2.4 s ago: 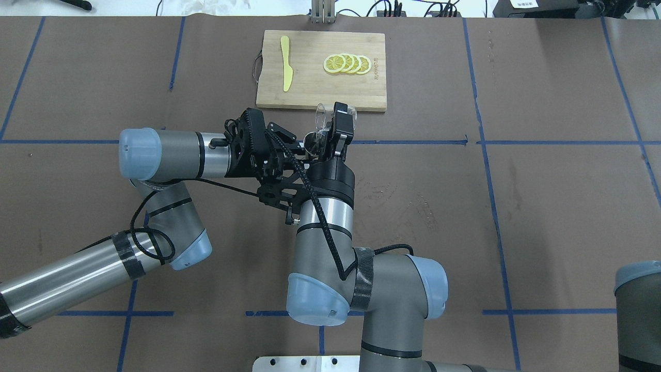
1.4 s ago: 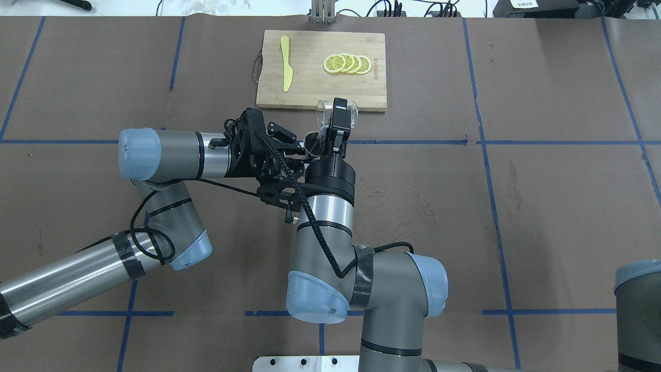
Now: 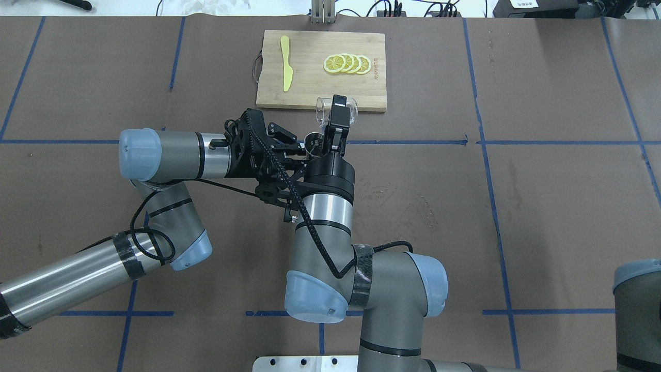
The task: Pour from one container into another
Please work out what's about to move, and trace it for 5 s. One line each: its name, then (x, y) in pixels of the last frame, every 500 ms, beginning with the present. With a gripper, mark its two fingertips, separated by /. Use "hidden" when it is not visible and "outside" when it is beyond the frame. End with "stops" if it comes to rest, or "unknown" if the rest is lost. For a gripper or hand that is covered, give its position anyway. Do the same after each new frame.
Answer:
steel double-cone jigger: (313, 151) (313, 152) (312, 155) (309, 156) (301, 157) (274, 157) (228, 157) (183, 163) (144, 187) (117, 203) (92, 204)
small clear glass beaker: (337, 112) (336, 106) (341, 105) (357, 108) (369, 112) (373, 114) stops
robot's left gripper: (318, 154)/(320, 163) (318, 155)/(320, 164) (315, 156)/(317, 165) (315, 156)/(316, 166) (309, 157)/(311, 166) (284, 163)/(286, 172) (232, 150)/(237, 158) (194, 158)/(200, 164) (156, 185)/(163, 189) (123, 196)/(132, 200) (96, 196)/(105, 199)
robot's right gripper: (334, 114)/(339, 95) (332, 108)/(340, 88) (342, 107)/(355, 86) (356, 112)/(375, 94) (368, 118)/(390, 102) stops

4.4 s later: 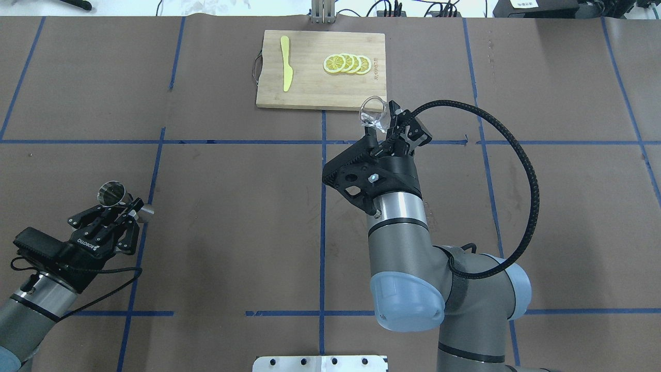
steel double-cone jigger: (124, 203) (99, 204) (90, 206) (91, 208) (99, 212) (108, 216) (113, 219) (115, 223) stops
robot's left gripper: (132, 196)/(141, 200) (100, 196)/(110, 199) (94, 197)/(104, 200) (96, 200)/(106, 203) (104, 204)/(113, 207) (114, 208)/(123, 211) (120, 213)/(129, 216) (122, 217)/(130, 221) stops

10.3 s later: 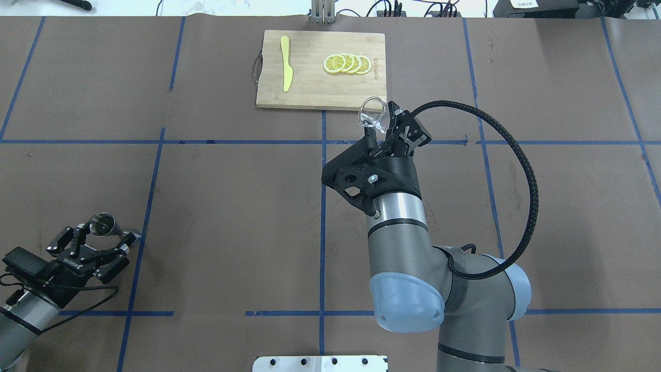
small clear glass beaker: (373, 115) (373, 115) (373, 115) (373, 115) (373, 115) (373, 115) (372, 115) (370, 115) (369, 117) (377, 123) (398, 137)
robot's left gripper: (103, 219)/(133, 233) (96, 214)/(129, 229) (95, 211)/(127, 226) (85, 205)/(117, 222) (61, 189)/(90, 214) (27, 152)/(56, 183) outside/(0, 144) outside outside outside outside
robot's right gripper: (370, 119)/(391, 103) (370, 118)/(391, 102) (370, 118)/(391, 103) (370, 118)/(391, 102) (369, 118)/(391, 102) (369, 119)/(391, 103) (369, 119)/(391, 103) (365, 119)/(389, 104) (363, 121)/(387, 106) (365, 124)/(390, 111) (385, 136)/(410, 125)

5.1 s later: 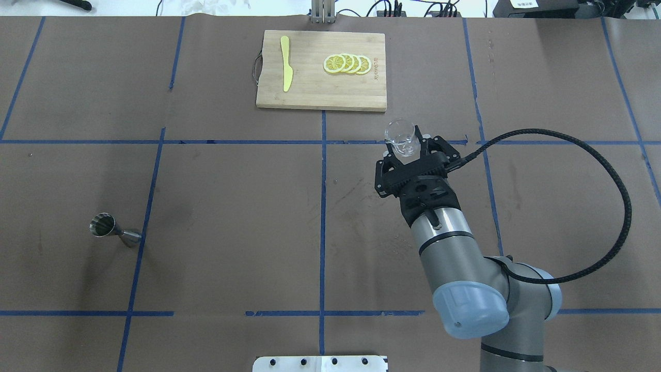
small clear glass beaker: (401, 138) (436, 154) (470, 169) (500, 181) (505, 191) (508, 195) (511, 197) (516, 198) (521, 200) (519, 200) (511, 199)
robot's right gripper: (390, 138)/(415, 127) (431, 153)/(455, 146) (458, 165)/(481, 163) (486, 175)/(507, 175) (490, 186)/(511, 186) (493, 190)/(514, 190) (496, 192)/(516, 191) (498, 192)/(520, 191) (493, 194)/(532, 194) (488, 194)/(527, 194) (484, 192)/(519, 192)

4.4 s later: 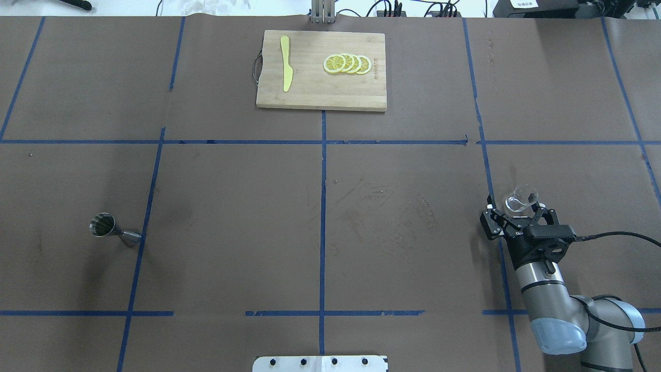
small clear glass beaker: (521, 200) (513, 199) (506, 198) stops
robot's right gripper: (490, 194)/(529, 194) (483, 193)/(520, 193) (488, 191)/(515, 190) (484, 192)/(523, 191) (484, 183)/(526, 181) (484, 159)/(527, 154) (522, 122)/(564, 114) (609, 116)/(651, 99) outside outside outside

